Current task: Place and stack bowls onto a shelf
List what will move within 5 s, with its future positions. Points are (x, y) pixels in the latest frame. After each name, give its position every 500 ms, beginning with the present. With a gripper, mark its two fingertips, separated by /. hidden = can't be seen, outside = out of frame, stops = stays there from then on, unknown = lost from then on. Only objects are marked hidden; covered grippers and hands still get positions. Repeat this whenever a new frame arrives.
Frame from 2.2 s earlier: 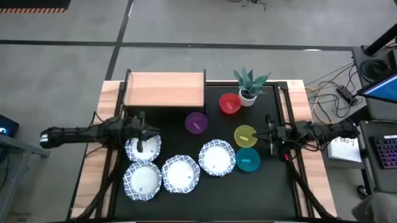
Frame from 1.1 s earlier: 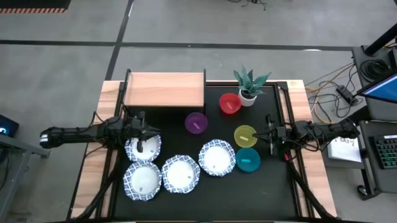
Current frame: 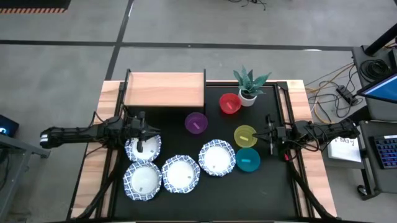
left gripper: (160, 130)/(160, 133) (161, 130)/(160, 133) (155, 121)/(155, 124) (149, 114)/(149, 116) (146, 112)/(146, 114) (149, 114)/(149, 115) (151, 114)/(151, 116) (154, 114)/(154, 117) stops
right gripper: (252, 134)/(252, 136) (252, 134)/(252, 136) (256, 122)/(256, 123) (257, 109)/(256, 111) (249, 103)/(249, 105) (240, 102)/(239, 105) (234, 102)/(234, 107) (229, 103)/(228, 109) (227, 104)/(227, 111) (231, 105)/(230, 113) (230, 107)/(230, 112)

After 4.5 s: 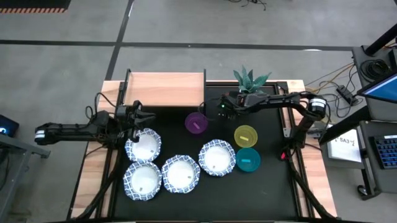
red plastic bowl: hidden hidden (226, 101) (211, 101) (196, 99) (185, 93) (185, 87) stops
right gripper: (231, 105)/(230, 113) (230, 107)/(230, 112) (228, 109)/(228, 111) (216, 109)/(216, 112) (201, 108)/(200, 111) (189, 102)/(189, 104) (189, 95)/(188, 98) (189, 92)/(188, 97) (193, 95)/(192, 102) (200, 103)/(200, 110) (216, 118)/(215, 126)

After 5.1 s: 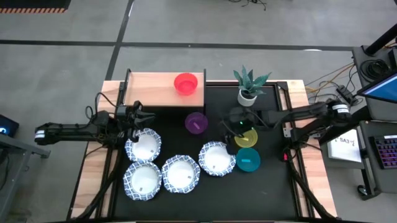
blue-patterned paper bowl: (143, 146) (143, 146) (143, 146) (143, 146) (142, 145) (143, 145) (149, 142) (165, 132) (164, 108) (146, 82) (144, 81)
left gripper: (155, 115)/(155, 117) (159, 116)/(159, 119) (172, 128)/(171, 133) (161, 144)/(157, 151) (152, 151)/(148, 159) (147, 153)/(145, 158) (150, 152)/(150, 154) (161, 143)/(161, 145) (161, 120)/(161, 122) (147, 93)/(147, 95) (145, 92)/(145, 94)
right gripper: (220, 121)/(219, 129) (220, 130)/(215, 144) (225, 136)/(221, 144) (232, 139)/(232, 143) (235, 140)/(237, 142) stops

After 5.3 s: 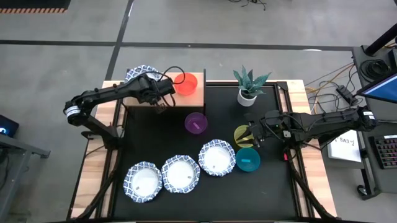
purple plastic bowl: (196, 123) (196, 123) (196, 123) (196, 123) (196, 123) (196, 123) (196, 123) (196, 123) (195, 124) (191, 114) (187, 95)
left gripper: (145, 91)/(144, 94) (147, 89)/(143, 97) (164, 100)/(161, 109) (165, 117)/(164, 126) (166, 130)/(166, 139) stops
right gripper: (236, 141)/(237, 142) (236, 138)/(236, 142) (233, 121)/(233, 126) (216, 122)/(215, 130) (200, 123)/(199, 133) (194, 125)/(194, 135) (194, 127)/(194, 135) (196, 129)/(196, 134) (197, 131)/(197, 133) (198, 121)/(198, 124) (196, 102)/(196, 104)

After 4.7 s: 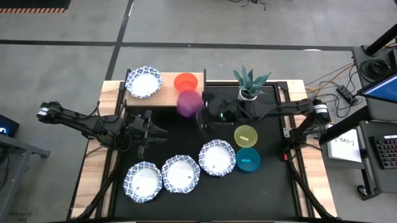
purple plastic bowl: (190, 104) (186, 89) (184, 81) stops
blue-patterned paper bowl: (181, 174) (181, 174) (181, 174) (181, 174) (181, 174) (181, 174) (180, 174) (180, 174) (180, 171) (178, 157) (171, 136)
left gripper: (168, 131)/(167, 140) (168, 131)/(167, 140) (167, 131)/(167, 140) (168, 132)/(167, 141) (171, 134)/(170, 143) (176, 139)/(176, 147) (176, 148)/(174, 154) (172, 158)/(167, 162) (168, 164)/(161, 166) (165, 150)/(161, 151) (157, 131)/(154, 132)
right gripper: (200, 111)/(199, 114) (194, 96)/(194, 98) (191, 86)/(190, 90) (193, 98)/(192, 106) (201, 115)/(201, 123) (217, 126)/(216, 134) (224, 131)/(224, 138) (225, 132)/(226, 139) stops

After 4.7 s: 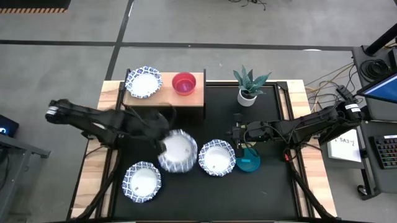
blue-patterned paper bowl: (177, 151) (166, 127) (155, 102) (144, 77) (144, 78) (144, 81) stops
left gripper: (163, 144)/(161, 146) (152, 122)/(150, 123) (141, 99)/(139, 101) (130, 77)/(128, 78) (130, 77)/(128, 78) (132, 78)/(127, 81) (139, 88)/(131, 93) (162, 114)/(161, 122) (173, 139)/(173, 146) (175, 144)/(174, 151) (174, 143)/(174, 150)
right gripper: (225, 133)/(228, 139) (225, 133)/(228, 139) (225, 133)/(228, 139) (225, 133)/(228, 139) (225, 133)/(228, 139) (225, 133)/(227, 139) (225, 133)/(227, 139) (222, 135)/(225, 140) (220, 135)/(223, 141) (217, 135)/(219, 142) (214, 136)/(215, 144)

